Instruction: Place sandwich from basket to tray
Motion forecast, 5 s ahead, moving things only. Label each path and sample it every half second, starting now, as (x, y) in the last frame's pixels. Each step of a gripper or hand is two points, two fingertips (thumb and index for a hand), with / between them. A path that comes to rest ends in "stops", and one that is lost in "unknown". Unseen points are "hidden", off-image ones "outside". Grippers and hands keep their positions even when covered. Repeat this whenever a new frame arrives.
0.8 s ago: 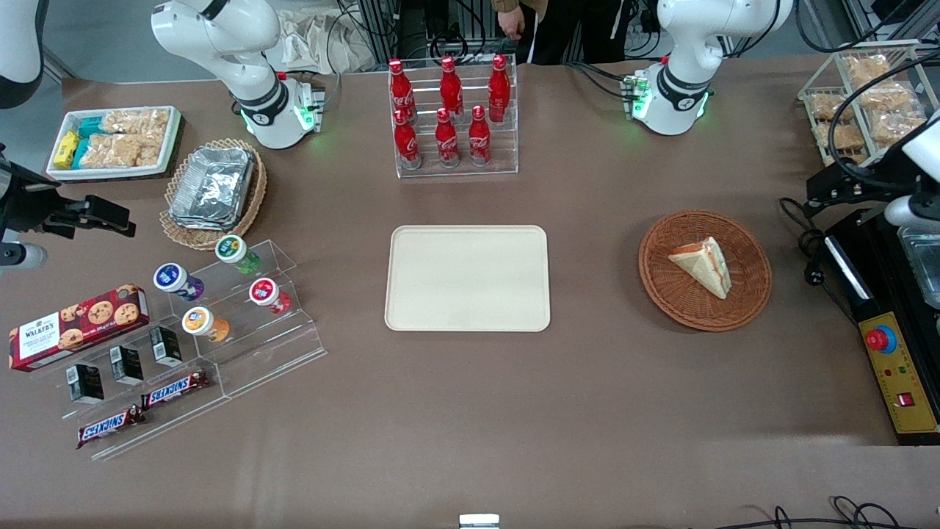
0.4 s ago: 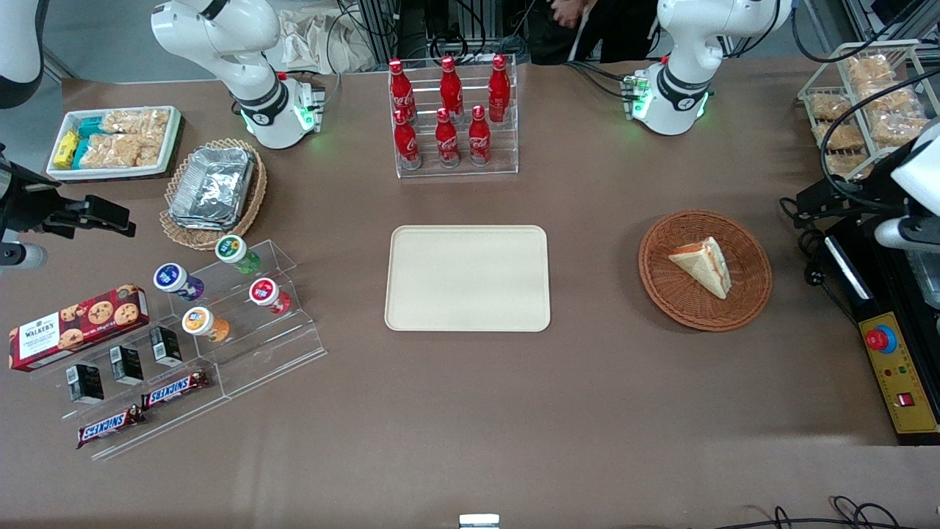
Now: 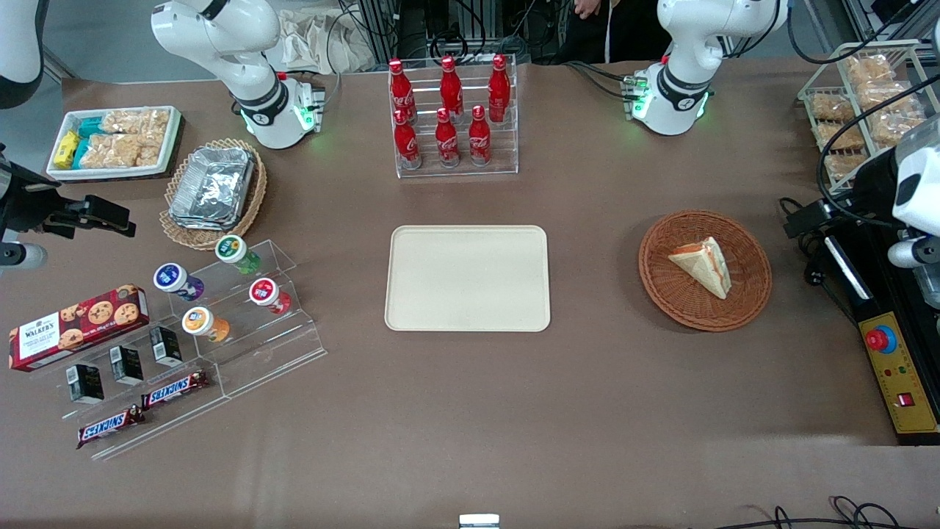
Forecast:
wrapped triangular sandwich: (705, 264) (705, 264) (705, 264) (705, 264) (705, 264) (711, 263) (727, 251) (679, 252) (585, 271) (538, 280) (530, 279)
gripper: (790, 232)/(844, 216) (753, 243)/(785, 213) (724, 256)/(742, 222) (703, 276)/(717, 244) (696, 271)/(710, 242) (705, 271)/(709, 262) (732, 254)/(733, 254) (664, 244)/(664, 244) (553, 261)/(553, 261) (504, 267)/(504, 267) (509, 267)/(512, 268)

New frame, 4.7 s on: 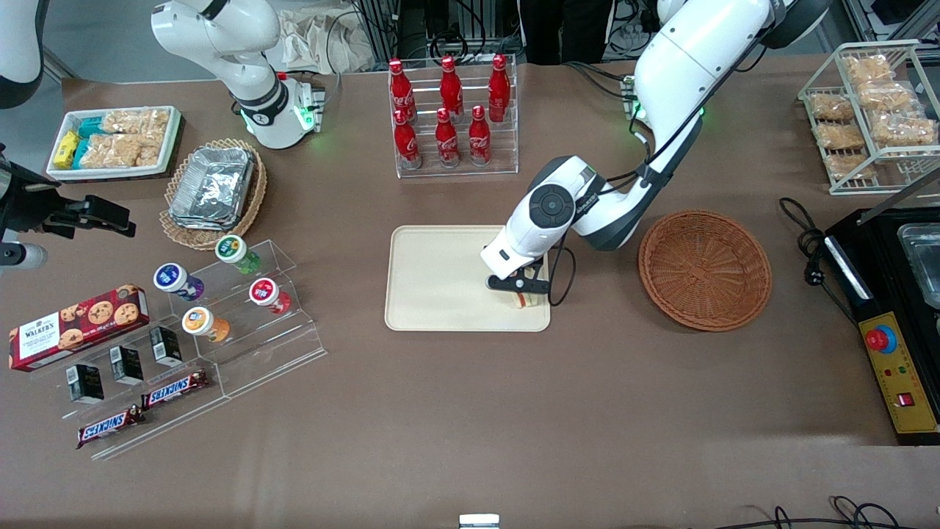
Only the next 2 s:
human hand: outside outside (513, 19)/(507, 29) (477, 8)/(471, 16) (489, 16)/(483, 25)
gripper: (505, 266)/(505, 266) (506, 267)/(515, 268) (496, 264)/(530, 268) (506, 262)/(547, 264) (562, 254)/(613, 247)

